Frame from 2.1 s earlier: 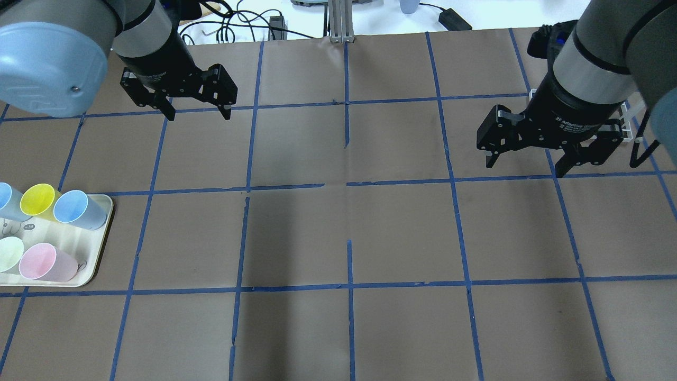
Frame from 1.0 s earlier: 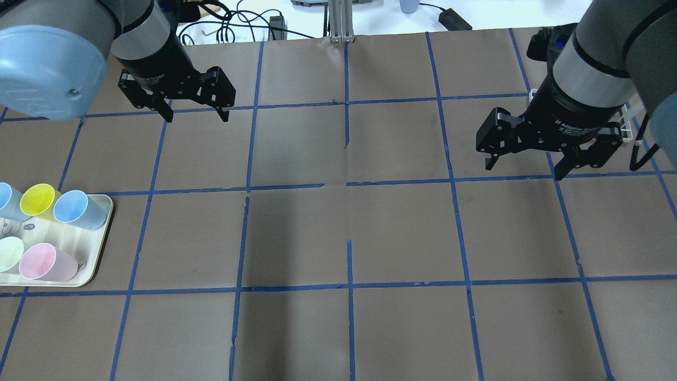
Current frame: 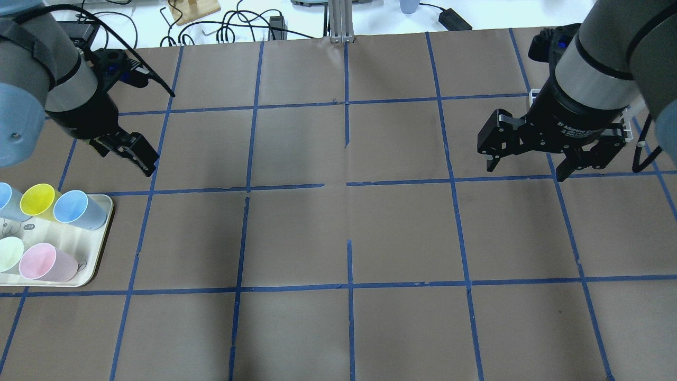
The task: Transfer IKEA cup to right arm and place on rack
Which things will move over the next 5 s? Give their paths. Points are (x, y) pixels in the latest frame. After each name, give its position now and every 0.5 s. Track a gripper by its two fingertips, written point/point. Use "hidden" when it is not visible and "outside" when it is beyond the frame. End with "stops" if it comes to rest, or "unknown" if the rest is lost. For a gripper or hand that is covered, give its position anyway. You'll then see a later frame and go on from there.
pink plastic cup: (49, 262) (49, 262) (49, 262) (49, 262) (49, 262) (49, 262) (49, 262) (50, 259) (55, 251) (108, 211) (206, 159)
robot's left gripper: (109, 153)/(151, 171) (73, 178)/(100, 205) (45, 195)/(57, 228) (39, 200)/(41, 236) (39, 213)/(40, 248) (45, 222)/(43, 256) (49, 232)/(46, 257) (50, 245)/(50, 246) (50, 242)/(51, 243) (95, 208)/(96, 209) (194, 166)/(194, 166)
robot's right gripper: (493, 166)/(556, 176) (491, 164)/(554, 174) (492, 165)/(555, 175) (492, 166)/(555, 176) (492, 165)/(555, 175) (486, 164)/(548, 175) (481, 162)/(543, 174) (462, 151)/(520, 166) (423, 121)/(472, 146) (394, 73)/(427, 115) (382, 59)/(394, 107)

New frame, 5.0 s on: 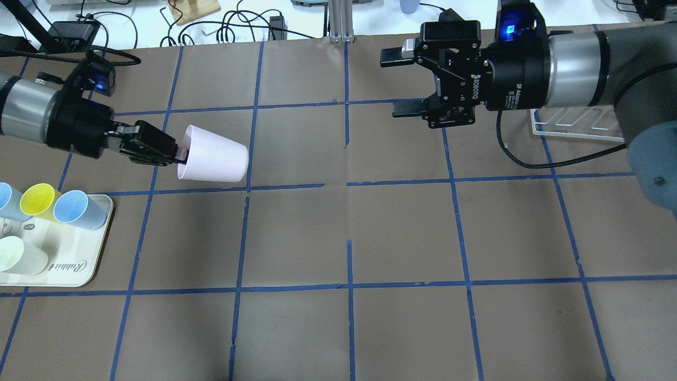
pink plastic cup: (213, 156) (255, 132) (297, 108) (316, 98) (327, 93) (334, 95) (339, 97) (338, 95) (340, 92) (348, 82) (381, 66)
robot's left gripper: (200, 164)/(200, 164) (263, 142)/(263, 142) (297, 119)/(297, 118) (319, 113)/(319, 112) (325, 108)/(325, 108) (335, 112)/(335, 111) (336, 114)/(336, 113) (337, 116)/(337, 112) (329, 127)/(324, 93) (290, 146)/(297, 107) (229, 167)/(261, 138)
robot's right gripper: (381, 60)/(393, 107) (379, 74)/(382, 118) (378, 75)/(378, 121) (371, 70)/(369, 119) (365, 65)/(361, 118) (362, 59)/(357, 115) (355, 65)/(352, 110) (353, 66)/(350, 106) (356, 64)/(353, 104) (366, 52)/(360, 94) (399, 36)/(391, 78)

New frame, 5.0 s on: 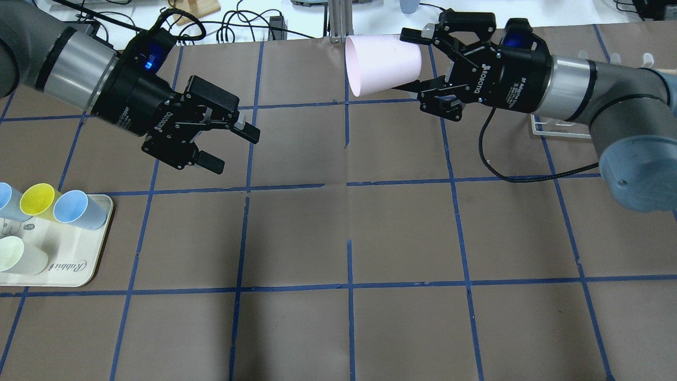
pink plastic cup: (383, 65) (425, 95) (490, 121) (561, 129) (578, 110) (591, 104) (597, 100) (594, 92) (593, 99) (591, 104) (585, 105)
robot's left gripper: (227, 168)/(259, 140) (199, 165)/(248, 150) (177, 134)/(229, 125) (167, 128)/(220, 120) (160, 119)/(214, 111) (159, 106)/(214, 98) stops
robot's right gripper: (402, 37)/(394, 79) (435, 68)/(440, 101) (489, 100)/(512, 117) (551, 116)/(585, 115) (569, 95)/(603, 89) (589, 93)/(623, 87) (589, 84)/(621, 79) (586, 79)/(618, 74) (584, 84)/(615, 80) (584, 92)/(613, 89) (580, 97)/(611, 94)

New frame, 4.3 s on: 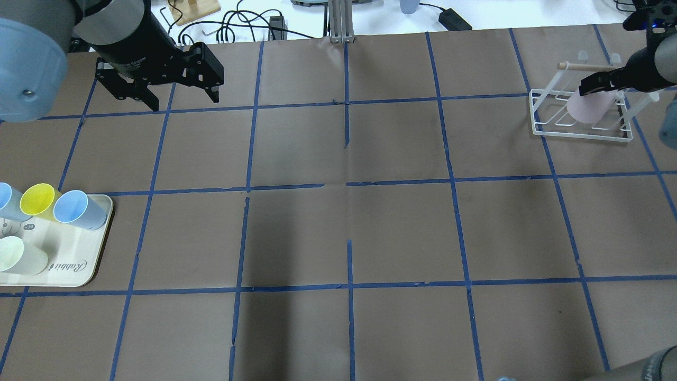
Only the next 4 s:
pink plastic cup: (592, 104) (587, 105) (581, 106) (576, 107) (575, 107) (575, 107) (575, 107) (575, 107) hidden
robot's right gripper: (585, 90)/(615, 86) (581, 96)/(611, 93) (576, 98)/(616, 96) (586, 92)/(629, 90) (607, 98)/(658, 102) (589, 122)/(648, 128) (552, 140)/(615, 150) (536, 169)/(602, 180) (494, 172)/(559, 178)

